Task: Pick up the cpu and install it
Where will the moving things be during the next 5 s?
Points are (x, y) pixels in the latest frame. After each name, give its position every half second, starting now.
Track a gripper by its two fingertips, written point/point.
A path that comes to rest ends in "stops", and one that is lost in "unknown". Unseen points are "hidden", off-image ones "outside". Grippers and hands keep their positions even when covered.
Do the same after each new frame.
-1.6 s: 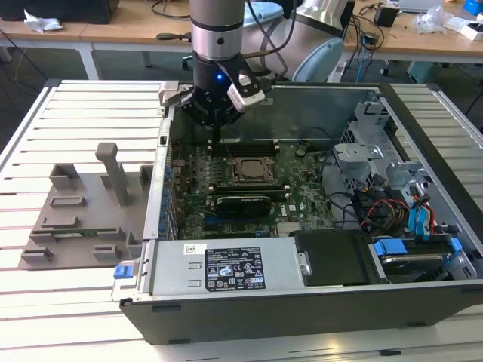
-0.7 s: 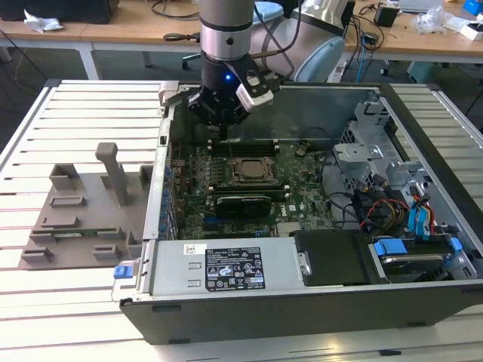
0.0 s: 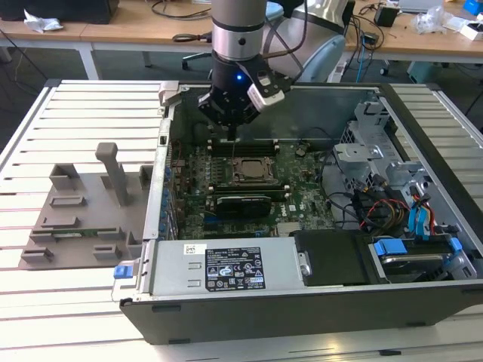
metal CPU socket lever: (234, 149) (242, 150) (248, 151) stops
gripper: (232, 139)/(231, 139) (236, 139)/(236, 139) (241, 139)/(241, 139) (244, 138)/(243, 138) (244, 139)/(244, 139) (244, 140)/(243, 140) (244, 142)/(243, 142) (243, 142)/(243, 142) (242, 150)/(242, 150) stops

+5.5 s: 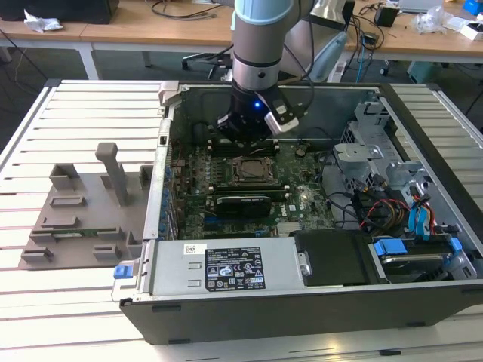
gripper: (246, 154)/(246, 154) (246, 155)/(245, 155) (248, 155)/(248, 155) (249, 155)/(249, 155) (250, 155)/(250, 155) (252, 155)/(251, 155) (254, 154)/(253, 154) (257, 155)/(256, 155) (259, 155)/(258, 155) (258, 155)/(258, 155) (253, 155)/(253, 155)

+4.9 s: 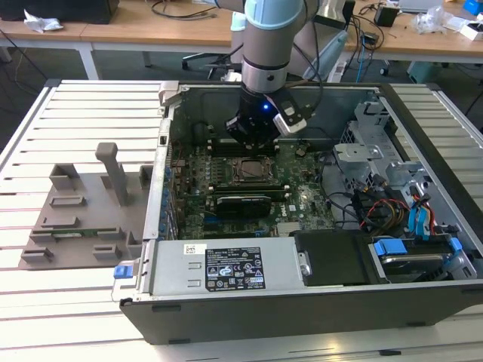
gripper: (254, 155)/(253, 155) (253, 154)/(253, 154) (252, 153)/(252, 153) (254, 153)/(253, 153) (254, 154)/(254, 154) (255, 155)/(254, 155) (255, 154)/(255, 154) (256, 152)/(255, 152) (256, 147)/(256, 147) (257, 142)/(257, 142) (258, 137)/(258, 137)

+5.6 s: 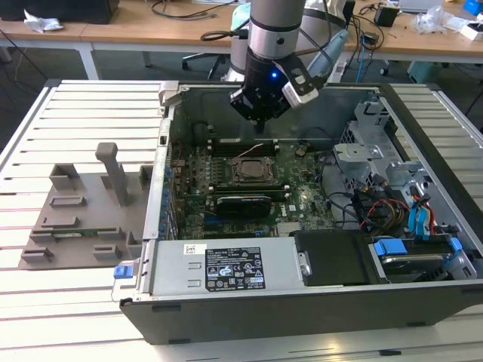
gripper: (259, 132)/(258, 132) (253, 135)/(252, 135) (250, 143)/(249, 143) (247, 147)/(247, 147) (246, 148)/(246, 148) (247, 148)/(246, 148) (248, 149)/(248, 149) (251, 150)/(251, 150) (253, 152)/(253, 152) (255, 153)/(255, 153) (256, 155)/(256, 155)

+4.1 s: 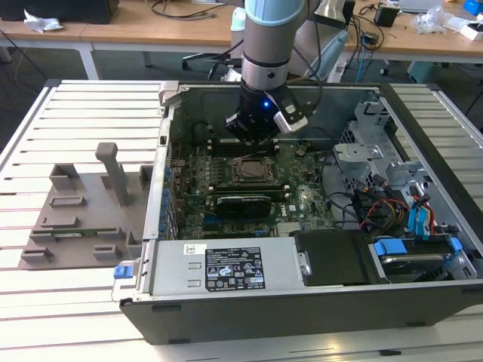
gripper: (254, 152)/(254, 152) (255, 153)/(255, 153) (256, 155)/(256, 155) (257, 156)/(257, 156) (258, 158)/(257, 158) (258, 159)/(257, 159) (258, 156)/(258, 156) (259, 155)/(259, 155) (260, 162)/(260, 162) (261, 167)/(261, 167) (262, 160)/(262, 160)

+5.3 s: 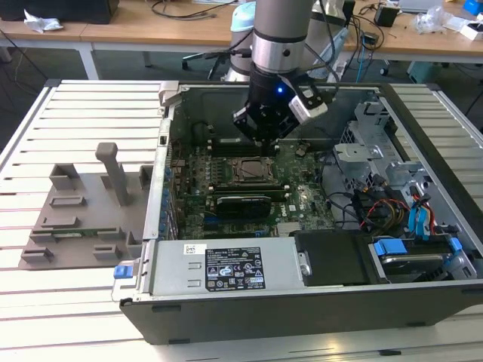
gripper: (263, 154)/(263, 154) (265, 145)/(264, 145) (265, 144)/(265, 145) (265, 144)/(265, 144) (265, 144)/(265, 144) (265, 146)/(265, 146) (266, 152)/(266, 152) (267, 157)/(267, 157) (267, 158)/(267, 158) (267, 160)/(266, 160) (266, 165)/(266, 165)

